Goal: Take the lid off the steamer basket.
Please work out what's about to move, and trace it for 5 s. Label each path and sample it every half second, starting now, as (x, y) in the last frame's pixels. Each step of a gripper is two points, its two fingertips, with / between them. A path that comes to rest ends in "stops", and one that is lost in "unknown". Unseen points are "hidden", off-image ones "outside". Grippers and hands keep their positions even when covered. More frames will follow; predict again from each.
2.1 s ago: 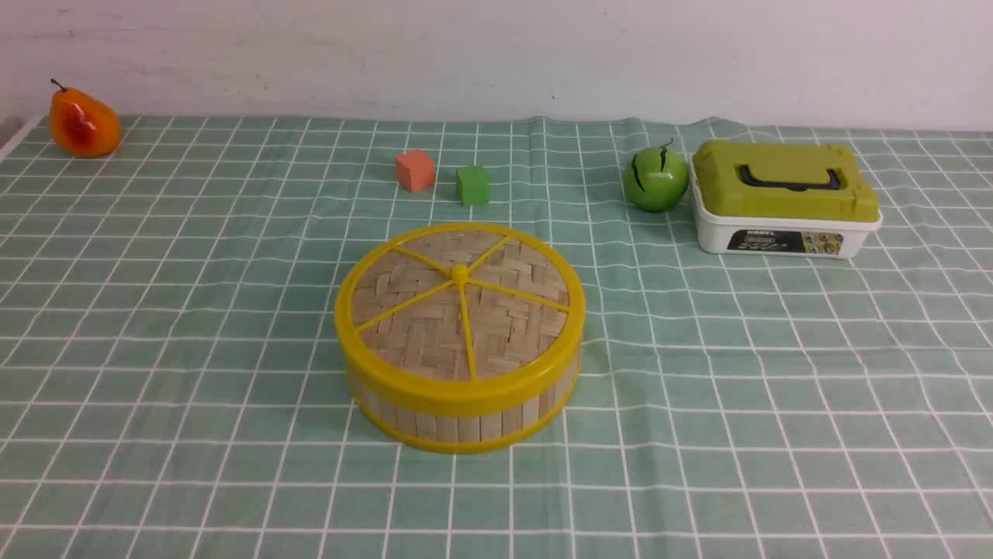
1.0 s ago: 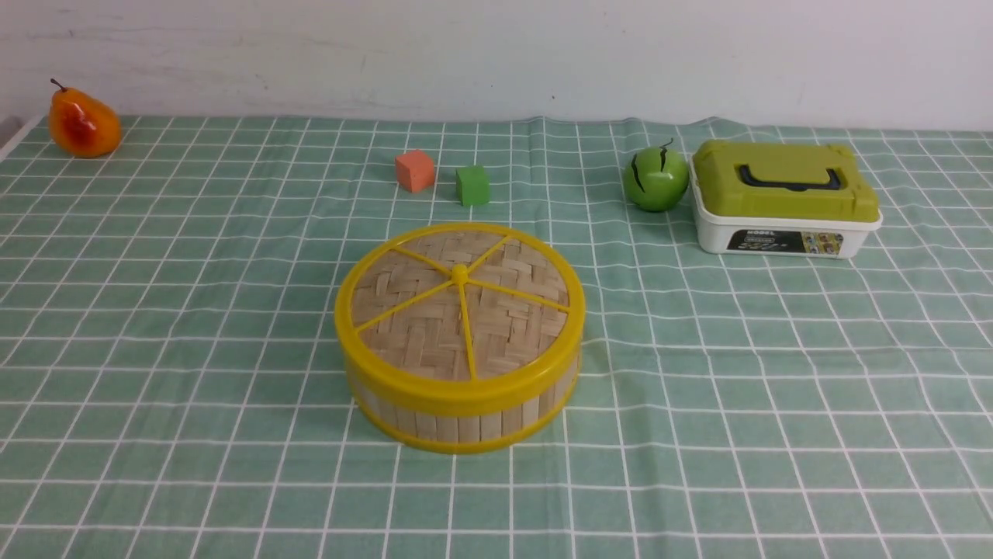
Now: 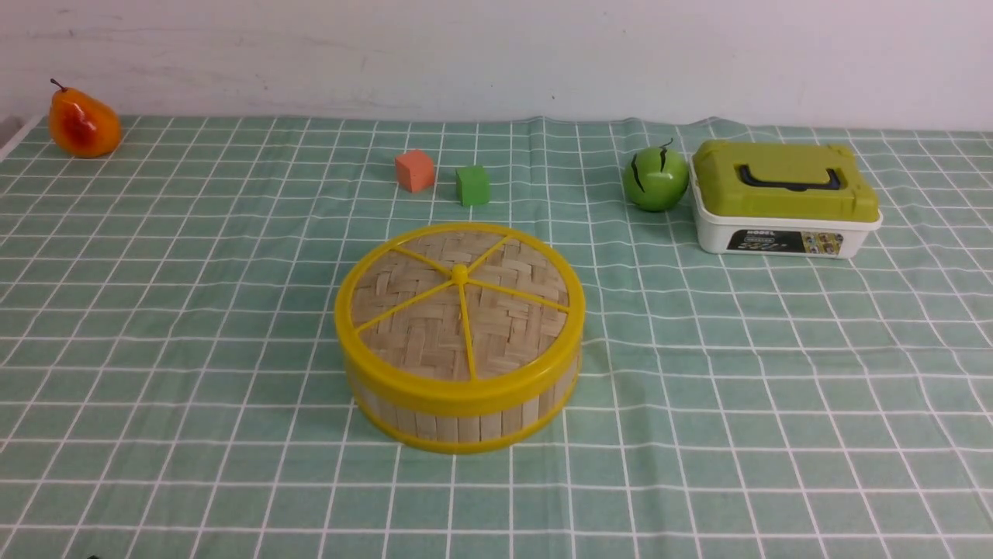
yellow-rimmed woven steamer lid: (461, 314) (461, 314) (461, 314) (461, 314) (461, 314) (461, 314) (461, 314) (460, 313) (459, 312) (434, 271) (374, 168)
robot's left gripper: outside outside (255, 455)/(255, 455) (387, 343)/(387, 343) (438, 283)/(449, 285) (454, 256)/(488, 266) (449, 266)/(483, 278) (433, 269)/(467, 282) (443, 274)/(463, 281) (447, 266)/(461, 270) (355, 107)/(372, 111)

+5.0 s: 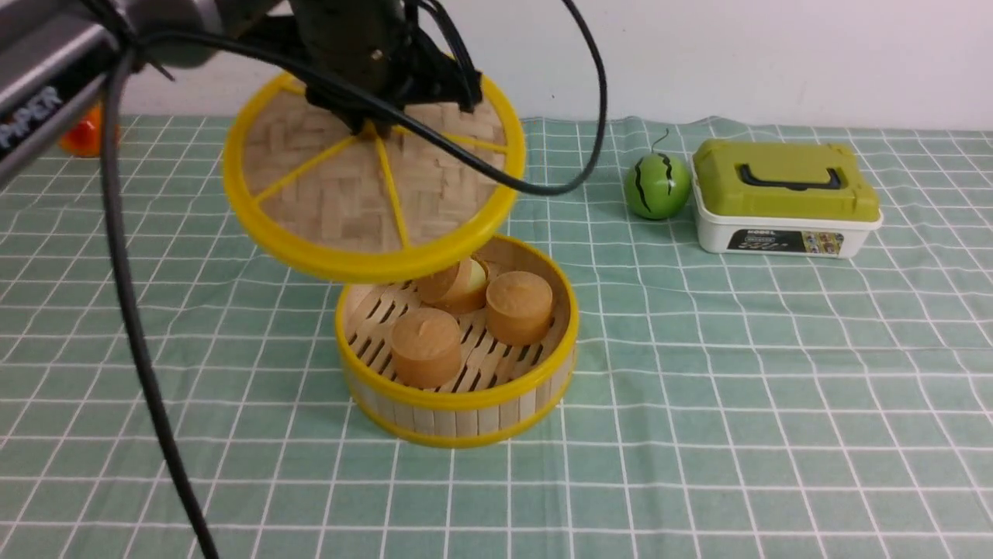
yellow-rimmed woven steamer lid: (374, 168) (132, 304) (182, 396) (197, 425) stops
robot's left gripper: (355, 107)/(372, 111) (115, 259)/(135, 259) (170, 357)/(186, 354) (167, 391)/(210, 378) (66, 276)/(76, 274) outside outside outside outside outside outside

